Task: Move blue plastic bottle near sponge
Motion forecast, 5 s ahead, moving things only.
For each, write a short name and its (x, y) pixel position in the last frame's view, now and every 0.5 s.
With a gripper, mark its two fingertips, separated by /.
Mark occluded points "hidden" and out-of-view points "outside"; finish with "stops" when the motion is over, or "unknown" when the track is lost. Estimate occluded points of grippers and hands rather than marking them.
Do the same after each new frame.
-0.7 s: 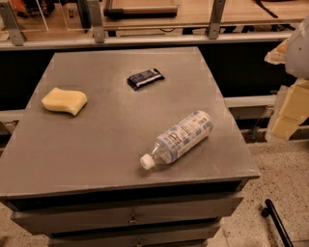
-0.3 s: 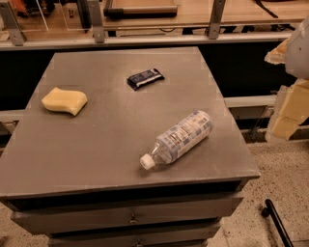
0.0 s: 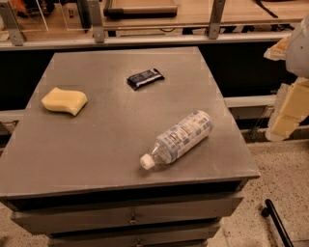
blue-labelled plastic bottle: (180, 138) (180, 138) (180, 138) (180, 138) (180, 138) (179, 138) (176, 129) (166, 113) (140, 93) (96, 91) (99, 95)
robot gripper with yellow fingers: (265, 55)/(273, 138) (236, 59)/(256, 140) (207, 70)/(239, 143) (177, 85)/(223, 146) (162, 100)/(215, 152) (168, 115)/(202, 148) (172, 111)/(195, 137) (166, 95)/(186, 121) (144, 71)/(164, 100) (101, 68)/(124, 96) (102, 72)/(125, 98)

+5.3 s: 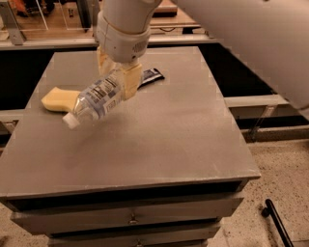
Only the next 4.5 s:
blue-labelled plastic bottle: (100, 97) (105, 102) (101, 104) (97, 105) (91, 106) (87, 106) (86, 104) stops
robot gripper with yellow fingers: (102, 75)/(126, 99) (103, 84)/(125, 103) (99, 88)/(121, 105) (94, 89)/(117, 106) (88, 90)/(111, 106) (81, 88)/(109, 107) (71, 81)/(113, 110) (66, 72)/(119, 107) (70, 60)/(128, 95) (78, 45)/(135, 86)

